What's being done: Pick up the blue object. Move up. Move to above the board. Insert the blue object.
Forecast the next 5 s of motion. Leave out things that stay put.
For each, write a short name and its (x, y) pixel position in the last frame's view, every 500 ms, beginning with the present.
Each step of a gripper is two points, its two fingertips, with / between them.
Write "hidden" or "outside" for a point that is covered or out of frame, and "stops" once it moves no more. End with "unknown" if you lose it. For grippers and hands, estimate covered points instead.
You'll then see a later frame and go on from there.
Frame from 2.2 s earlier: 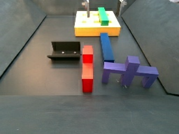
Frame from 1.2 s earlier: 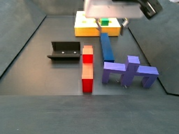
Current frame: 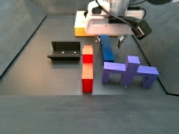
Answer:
blue rectangular bar: (107, 49) (110, 49) (110, 49) (111, 42) (114, 32) (117, 22) (123, 1) hidden hidden hidden hidden
gripper: (99, 47)/(117, 47) (104, 48)/(112, 48) (104, 48)/(112, 48) (104, 48)/(112, 48) (103, 44)/(112, 44) (108, 19)/(118, 19) outside outside outside stops

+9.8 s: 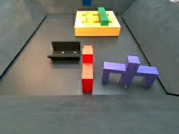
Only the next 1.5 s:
blue rectangular bar: (87, 1) (88, 8) (89, 13) (89, 16)
gripper: outside (84, 6)/(91, 6) (84, 13)/(91, 13) (86, 15)/(92, 15)

